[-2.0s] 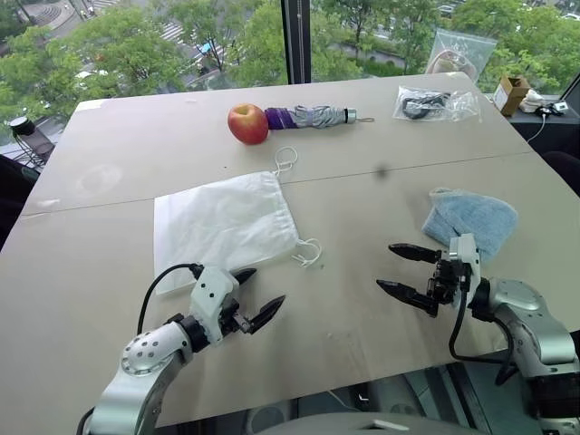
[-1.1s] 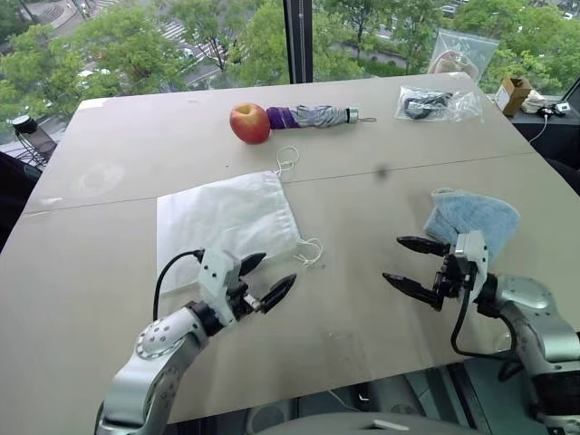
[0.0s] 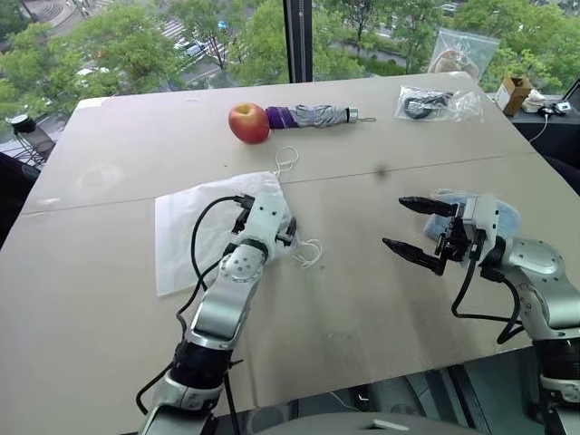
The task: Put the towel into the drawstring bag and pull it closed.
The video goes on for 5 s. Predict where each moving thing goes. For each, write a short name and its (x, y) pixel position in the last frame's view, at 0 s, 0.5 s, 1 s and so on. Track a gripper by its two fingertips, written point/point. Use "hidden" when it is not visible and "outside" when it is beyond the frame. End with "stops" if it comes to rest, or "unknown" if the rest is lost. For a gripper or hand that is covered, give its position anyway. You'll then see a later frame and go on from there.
white drawstring bag: (222, 227) (219, 225) (213, 220) (210, 219) (202, 212) (189, 203) (225, 200) (249, 191) (250, 192) stops
blue towel: (471, 223) (471, 223) (471, 223) (471, 223) (471, 223) (471, 223) (471, 223) (473, 225) (470, 222) (469, 218) (455, 210)
left gripper: (257, 204)/(295, 217) (217, 211)/(243, 243) (165, 191)/(208, 214) (262, 195)/(300, 207) (248, 208)/(271, 215) (227, 208)/(234, 210) (256, 203)/(258, 206) (257, 183)/(261, 186) stops
right gripper: (398, 199)/(382, 239) (396, 202)/(380, 241) (394, 202)/(378, 241) (393, 201)/(376, 240) (394, 202)/(377, 241) (395, 203)/(378, 241) (390, 201)/(372, 240) (457, 187)/(423, 206) (461, 203)/(439, 216) (457, 219)/(448, 226) (453, 213)/(448, 218)

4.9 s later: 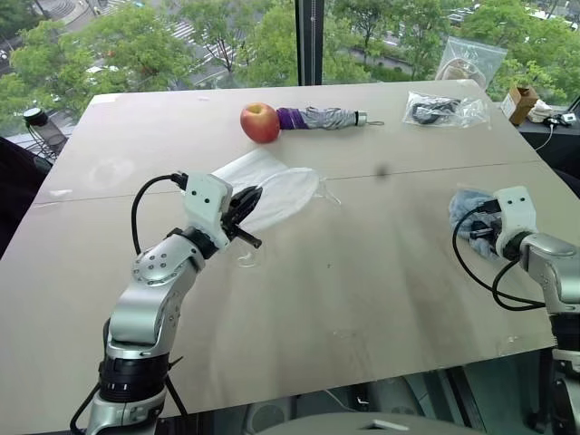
white drawstring bag: (253, 193) (263, 189) (261, 188) (270, 177) (280, 167) (288, 160) (277, 176) (272, 182) (269, 182) (267, 184) (265, 186)
blue towel: (479, 221) (359, 165) (319, 222) (320, 206) (320, 189) (319, 180) (310, 197) (306, 201) (301, 196) (296, 196) (292, 197)
left gripper: (259, 186)/(263, 188) (269, 183)/(273, 187) (295, 181)/(298, 184) (309, 188)/(312, 191) (322, 195)/(325, 198) (329, 197)/(333, 199) (304, 173)/(307, 176) (295, 167)/(297, 169) (297, 169)/(300, 172) (300, 171)/(303, 174) (300, 173)/(303, 176)
right gripper: (477, 223)/(471, 227) (358, 175)/(353, 182) (321, 229)/(318, 233) (323, 211)/(321, 216) (326, 194)/(323, 199) (324, 182)/(322, 188) (350, 193)/(334, 198) (343, 202)/(323, 216) (331, 204)/(314, 220) (333, 194)/(314, 209) (355, 191)/(334, 208)

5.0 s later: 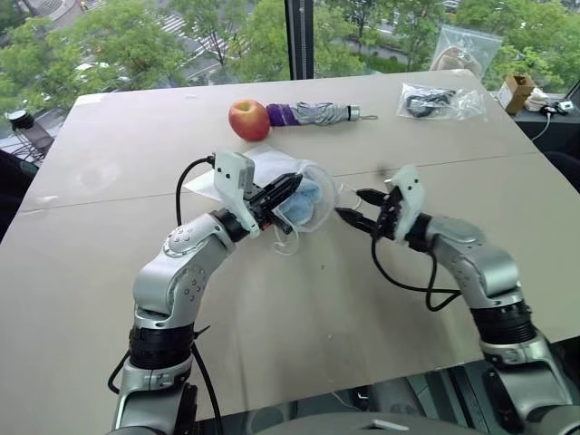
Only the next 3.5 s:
white drawstring bag: (265, 186) (266, 188) (267, 189) (280, 187) (293, 184) (295, 183) (295, 183) (316, 156)
blue towel: (292, 197) (289, 197) (284, 197) (298, 193) (312, 189) (314, 188) (314, 188) (322, 157)
left gripper: (300, 173)/(303, 176) (292, 170)/(295, 173) (279, 171)/(282, 174) (284, 183)/(291, 189) (288, 194)/(300, 204) (315, 233)/(326, 245) (311, 234)/(315, 239) (165, 162)/(169, 163)
right gripper: (355, 191)/(334, 208) (355, 189)/(336, 209) (343, 193)/(340, 196) (369, 167)/(365, 170) (395, 142)/(391, 144) (397, 138)/(393, 139) (399, 136)/(395, 137) (452, 113)/(448, 114)

